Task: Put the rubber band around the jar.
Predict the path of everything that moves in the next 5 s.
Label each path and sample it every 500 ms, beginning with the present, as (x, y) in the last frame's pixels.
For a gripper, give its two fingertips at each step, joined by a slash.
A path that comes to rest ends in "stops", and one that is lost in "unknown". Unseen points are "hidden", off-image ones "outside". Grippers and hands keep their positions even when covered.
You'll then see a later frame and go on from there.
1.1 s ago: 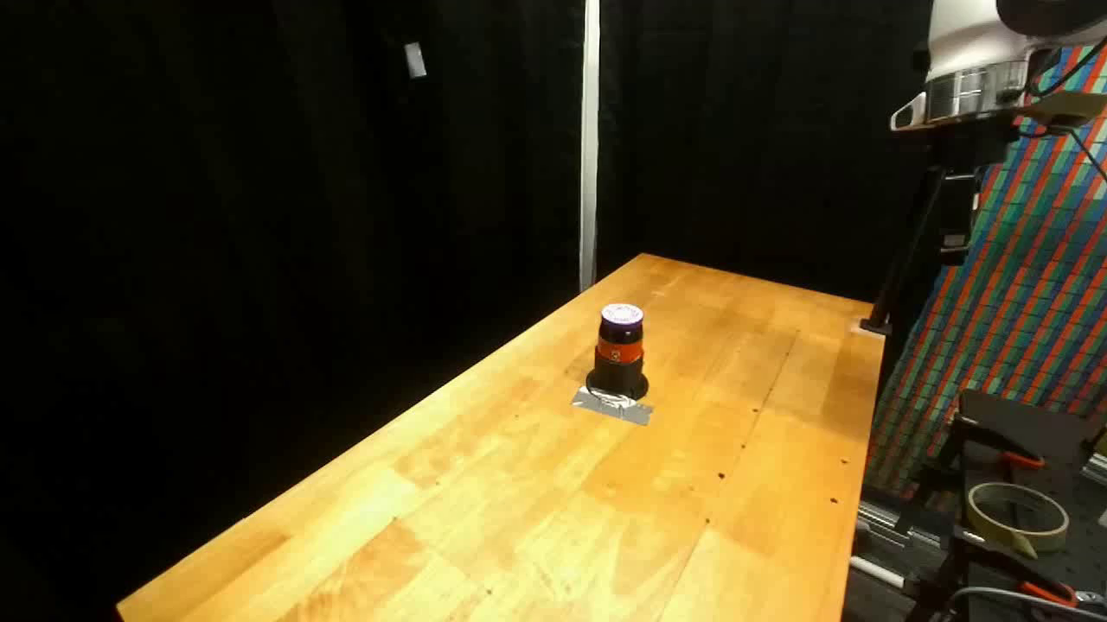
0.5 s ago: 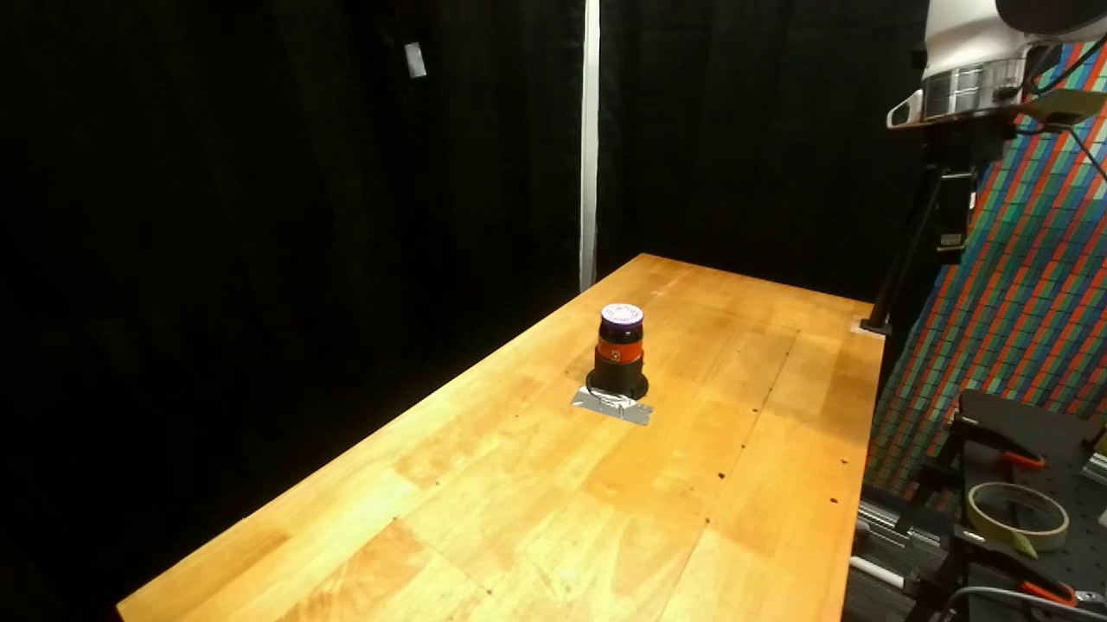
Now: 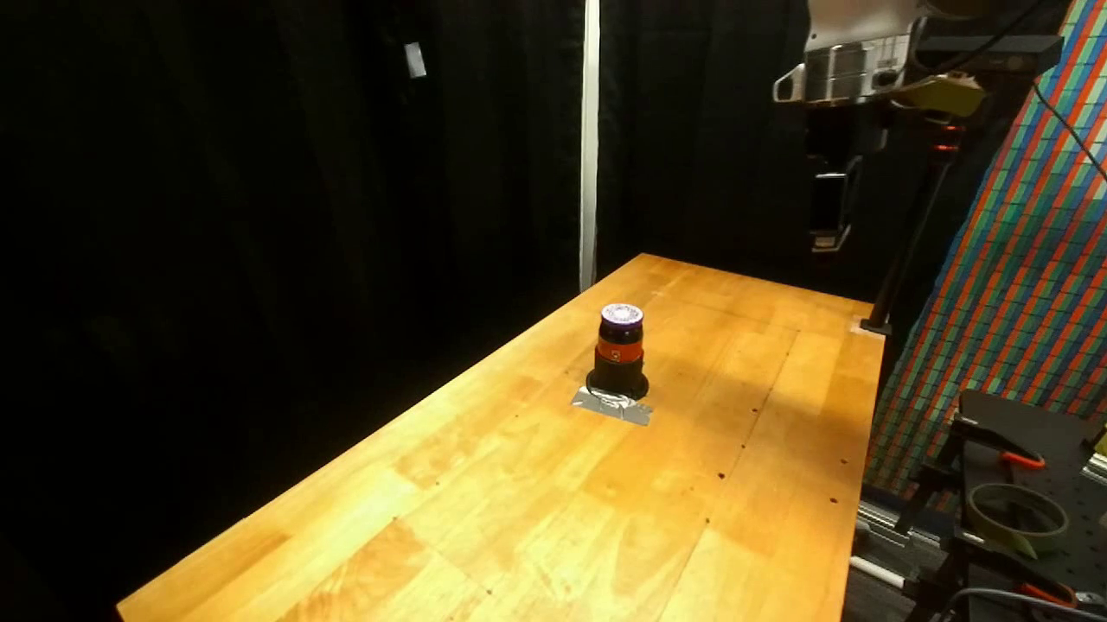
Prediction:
thin rubber band: (830, 238) (686, 266) (652, 282) (626, 297) (610, 311) (622, 320) (635, 323) (639, 329) stops
gripper: (841, 239)/(830, 263) (694, 262)/(670, 286) (642, 281)/(612, 302) (624, 294)/(593, 314) (625, 310)/(594, 331) (639, 319)/(606, 339) (662, 321)/(630, 340) (674, 334)/(643, 352) (670, 344)/(640, 362) (682, 356)/(671, 363) (690, 357)/(687, 359)

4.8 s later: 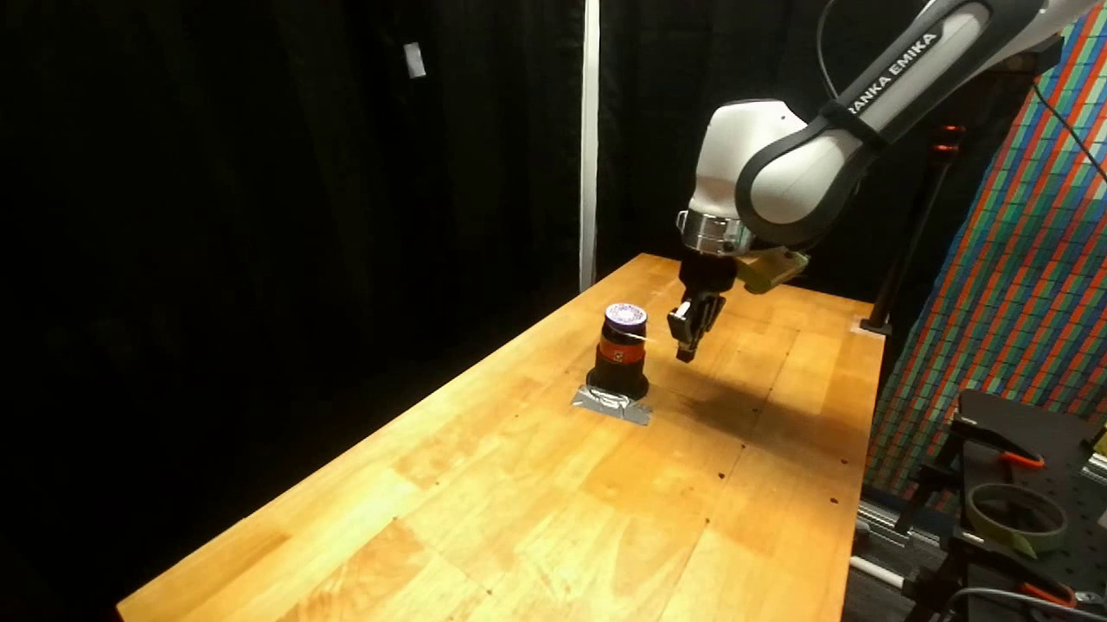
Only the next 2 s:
gripper: (687, 358)/(684, 360) (690, 352)/(686, 354) (683, 345)/(680, 348) (695, 333)/(693, 335) (695, 328)/(693, 330)

